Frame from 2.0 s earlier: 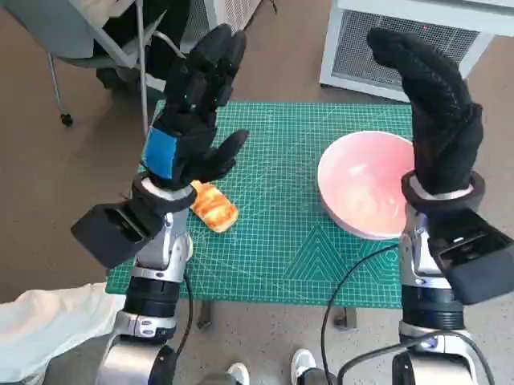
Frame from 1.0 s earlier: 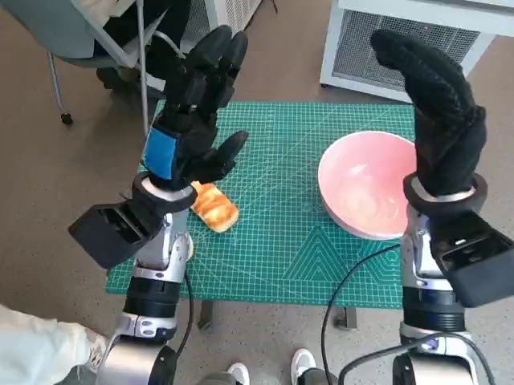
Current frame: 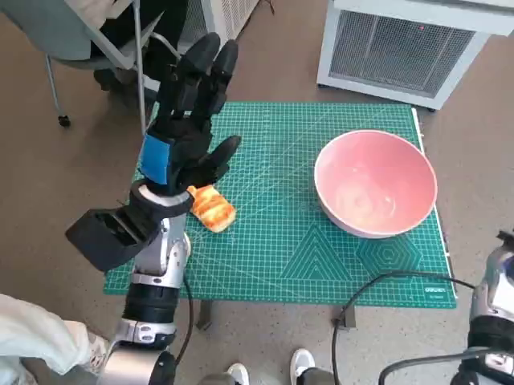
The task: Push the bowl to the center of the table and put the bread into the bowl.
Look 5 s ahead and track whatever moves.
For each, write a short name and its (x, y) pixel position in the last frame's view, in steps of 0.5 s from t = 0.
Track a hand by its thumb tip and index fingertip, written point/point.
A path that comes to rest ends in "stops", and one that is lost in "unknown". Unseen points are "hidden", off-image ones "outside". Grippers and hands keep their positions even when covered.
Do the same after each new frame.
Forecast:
pink bowl: (379, 185) (371, 186) (362, 186) (351, 186) (326, 183) (308, 182) stops
hand on the left: (238, 138)/(214, 34) (231, 140)/(206, 38) (225, 141)/(198, 41) (218, 144)/(189, 45) (210, 149)/(178, 51) (202, 155)/(176, 60) (193, 161)/(189, 79) (196, 178)/(223, 118) (191, 199)/(231, 162) (191, 209)/(229, 183) (194, 211)/(230, 191)
hand on the right: outside outside outside (450, 141)/(417, 137) (425, 125)/(391, 122) (419, 104)/(378, 98) (453, 73)/(392, 53) (493, 99)/(389, 41) (510, 134)/(396, 53) (512, 142)/(398, 59) (511, 144)/(396, 62)

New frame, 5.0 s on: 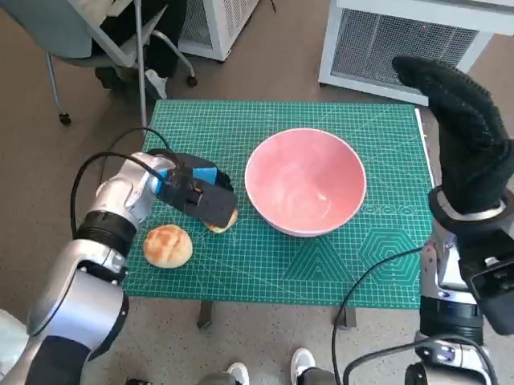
long striped bread: (211, 207) (206, 217) (216, 143) (256, 116) (295, 138) (307, 174) (308, 184) (304, 187) (303, 196) (309, 193) (307, 191)
hand on the left: (194, 211)/(230, 191) (191, 218)/(226, 197) (199, 154)/(235, 121) (238, 131)/(276, 94) (275, 150)/(314, 121) (287, 173)/(324, 150) (282, 177)/(324, 140) (244, 169)/(293, 113) (170, 179)/(218, 121) (137, 219)/(181, 167) (145, 248)/(187, 199)
hand on the right: (511, 144)/(396, 62) (510, 146)/(396, 64) (509, 148)/(397, 66) (510, 149)/(399, 65) (511, 149)/(399, 64) (512, 150)/(402, 65) (512, 151)/(406, 65) (512, 151)/(407, 67) (512, 154)/(404, 69) (512, 157)/(401, 69) (511, 154)/(394, 67)

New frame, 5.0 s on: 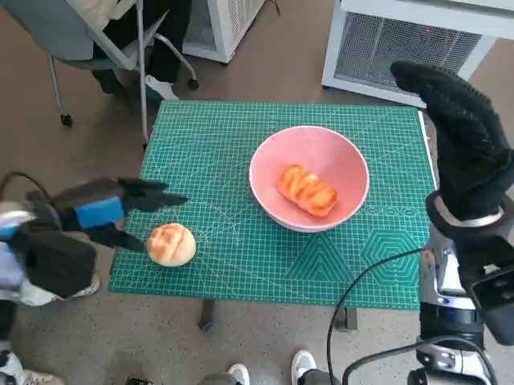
round bread bun: (169, 245) (169, 245) (171, 241) (170, 184) (212, 150) (284, 131) (289, 171) (285, 202) (289, 205) stops
hand on the left: (145, 248)/(187, 199) (160, 267)/(201, 230) (164, 257)/(197, 233) (162, 204)/(196, 174) (202, 172)/(239, 143) (271, 154)/(312, 131) (283, 175)/(323, 152) (287, 177)/(332, 134) (290, 160)/(327, 89) (277, 133)/(287, 44) (267, 112)/(255, 7)
hand on the right: (511, 154)/(394, 67) (509, 152)/(392, 67) (510, 154)/(393, 67) (511, 149)/(396, 64) (511, 145)/(394, 61) (510, 142)/(390, 56) (511, 143)/(392, 56) (512, 144)/(397, 55) (512, 134)/(400, 44) (511, 111)/(402, 21) (511, 92)/(404, 2)

